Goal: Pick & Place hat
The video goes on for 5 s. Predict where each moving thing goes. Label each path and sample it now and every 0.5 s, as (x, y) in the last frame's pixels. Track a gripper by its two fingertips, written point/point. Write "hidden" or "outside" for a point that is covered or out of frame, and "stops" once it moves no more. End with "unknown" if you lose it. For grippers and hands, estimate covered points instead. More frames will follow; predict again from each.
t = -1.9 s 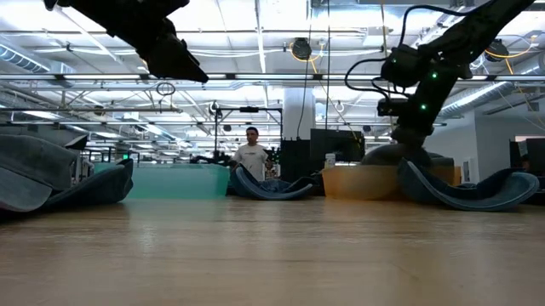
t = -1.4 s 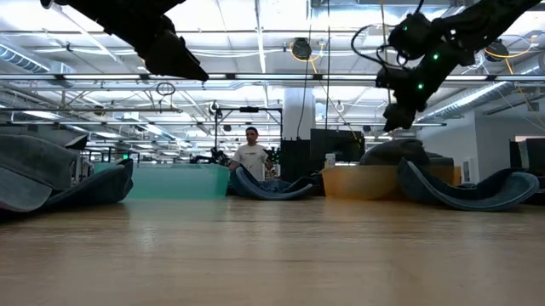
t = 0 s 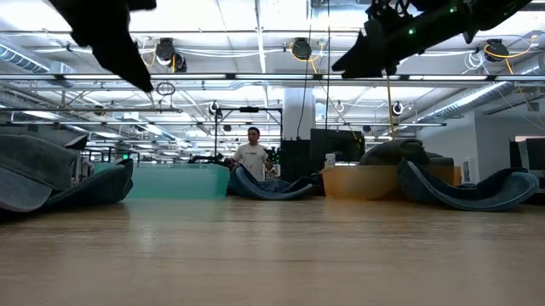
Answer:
grey baseball cap: (31, 172) (31, 172) (31, 172) (31, 172) (31, 173) (31, 176) (37, 161) (75, 63) (127, 53) (180, 43) (223, 42)
robot's left gripper: (153, 90)/(149, 78) (78, 72)/(63, 37) outside outside outside outside outside (62, 13)/(61, 13) (153, 28)/(153, 28) (173, 30)/(173, 30) (192, 33)/(192, 33)
robot's right gripper: (333, 69)/(342, 77) (335, 74)/(342, 83) (335, 69)/(340, 78) (336, 71)/(340, 78) (337, 75)/(341, 81) (350, 106)/(351, 108) (346, 100)/(348, 103) (342, 71)/(342, 92) (348, 10)/(337, 54) (347, 14)/(336, 55) (338, 8)/(330, 44)

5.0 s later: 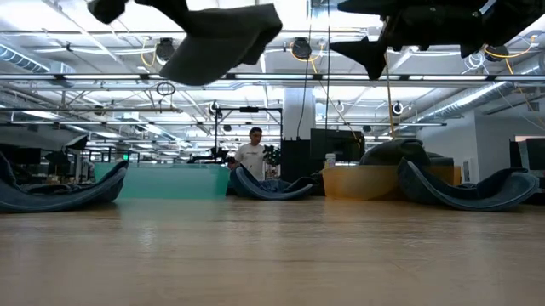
grey baseball cap: (223, 42) (247, 63) (281, 55) (290, 52) (295, 49) (300, 41) (346, 34) (342, 25) (336, 29) (350, 42) (364, 55)
robot's left gripper: (192, 33)/(192, 33) (223, 49)/(223, 49) (254, 39)/(254, 39) (263, 36)/(263, 36) (262, 35)/(262, 35) (263, 37)/(263, 37) (272, 31)/(267, 39) (270, 29)/(264, 52) (243, 44)/(241, 36) (223, 36)/(223, 26) (196, 29)/(194, 17)
robot's right gripper: (338, 8)/(330, 44) (331, 30)/(332, 54) (330, 31)/(332, 58) (321, 32)/(319, 63) (317, 37)/(315, 49) outside outside outside outside outside (349, 7)/(349, 7)

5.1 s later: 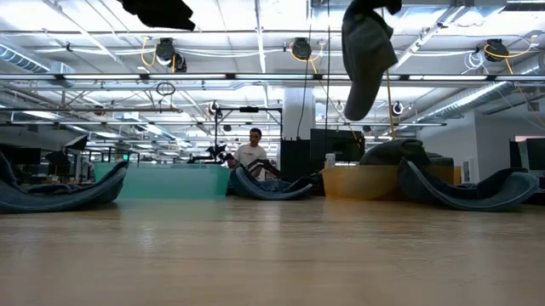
grey baseball cap: (367, 58) (361, 75) (361, 104) (362, 131) (362, 140) (367, 145) (371, 147) (372, 148) (372, 152) (375, 161) (378, 159)
robot's left gripper: (196, 29)/(193, 16) (195, 31)/(192, 20) (194, 33)/(191, 23) (194, 33)/(191, 23) (192, 35)/(190, 25) (190, 39)/(187, 30) (189, 41)/(186, 32) (189, 41)/(186, 35) (188, 42)/(187, 35) (188, 42)/(186, 35) (185, 47)/(183, 41)
robot's right gripper: (350, 14)/(350, 14) (346, 33)/(346, 33) (344, 64)/(344, 64) (344, 89)/(344, 89) (360, 111)/(360, 110) (363, 123)/(364, 117) (376, 116)/(380, 103) (359, 83)/(370, 71) (352, 110)/(361, 104) (352, 155)/(359, 150) (345, 130)/(353, 124)

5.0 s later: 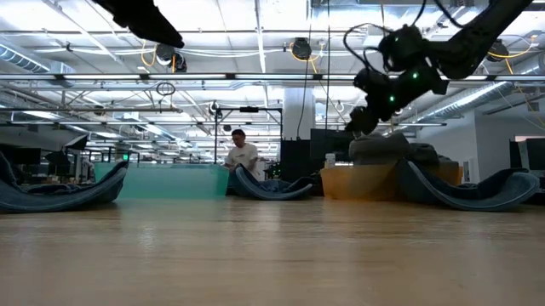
robot's left gripper: (185, 47)/(183, 41) (182, 51)/(180, 45) (182, 51)/(180, 45) (182, 51)/(180, 45) (181, 53)/(181, 43) (181, 53)/(181, 43) (180, 55)/(181, 42) (180, 54)/(180, 39) (180, 54)/(180, 39) (176, 59)/(174, 47) (174, 59)/(169, 42)
robot's right gripper: (345, 130)/(353, 124) (336, 117)/(343, 114) (345, 153)/(353, 150) (336, 125)/(344, 122) (349, 85)/(358, 77) (380, 23)/(400, 25) outside/(397, 4) outside outside (339, 10)/outside (331, 63)/(324, 43)

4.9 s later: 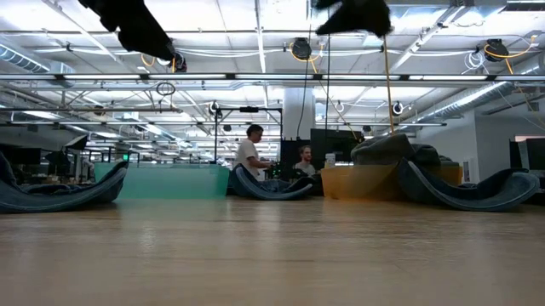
blue denim cap: (467, 186) (467, 186) (467, 186) (467, 186) (468, 187) (465, 187) (438, 169) (382, 128) (333, 89) (311, 61) (290, 33)
robot's left gripper: (175, 59)/(170, 44) (173, 59)/(167, 42) (173, 59)/(167, 43) (169, 63)/(160, 50) (163, 70)/(153, 57) (156, 75)/(146, 63) (155, 77)/(145, 66) (156, 74)/(148, 62) (150, 71)/(138, 52) (155, 67)/(143, 47) (161, 56)/(141, 41)
robot's right gripper: (318, 33)/(319, 11) (335, 81)/(352, 90) (362, 94)/(390, 113) (384, 122)/(418, 127) (414, 176)/(448, 165) (431, 189)/(446, 183) (474, 173)/(474, 172) (427, 124)/(427, 124) (371, 81)/(371, 81) (325, 36)/(325, 36) (329, 21)/(329, 21)

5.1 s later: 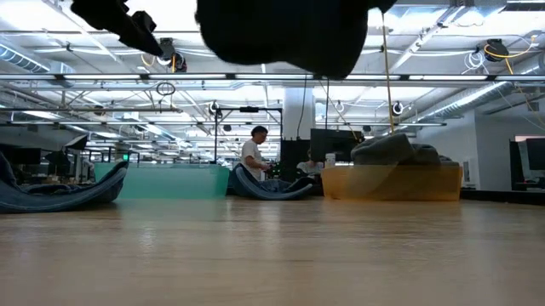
blue denim cap: (285, 27) (293, 24) (286, 9) (278, 0) (275, 0) (274, 0) (270, 0) (267, 0) (264, 0) (248, 0) (220, 0)
robot's left gripper: (165, 55)/(146, 41) (197, 8)/outside outside outside outside outside outside outside outside outside outside
robot's right gripper: (340, 13)/(340, 13) outside outside outside outside outside outside outside outside outside outside

